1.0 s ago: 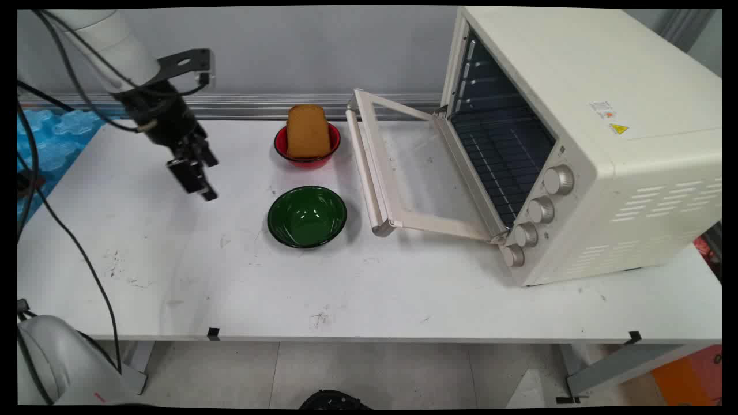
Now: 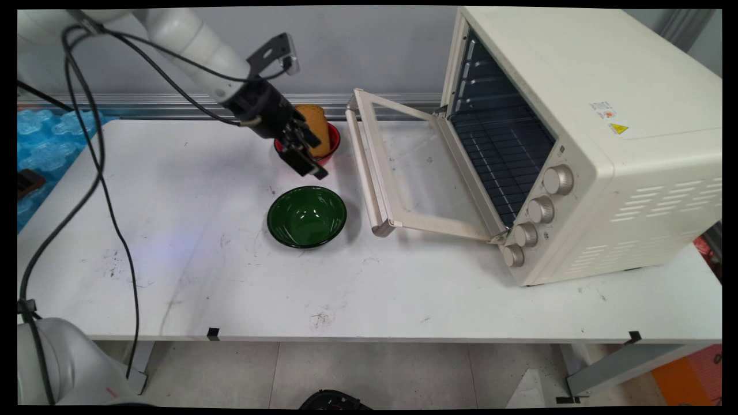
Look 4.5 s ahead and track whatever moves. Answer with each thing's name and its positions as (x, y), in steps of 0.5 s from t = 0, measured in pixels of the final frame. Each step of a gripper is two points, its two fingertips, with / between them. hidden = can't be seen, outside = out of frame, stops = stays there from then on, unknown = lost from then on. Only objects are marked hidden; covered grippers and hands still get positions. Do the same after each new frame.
cream oven door with glass window: (412, 167) (412, 167) (412, 167) (412, 167) (412, 166) (416, 161) (424, 154) (431, 148) (438, 143) (449, 137)
black robot gripper: (323, 175)/(317, 144) (340, 180)/(338, 169) (352, 182)/(348, 177) (359, 184)/(355, 179) (364, 183)/(361, 178) (375, 173)/(371, 168) (387, 159)/(383, 155) (395, 147)/(391, 142) (402, 136)/(398, 131) (412, 123)/(410, 117)

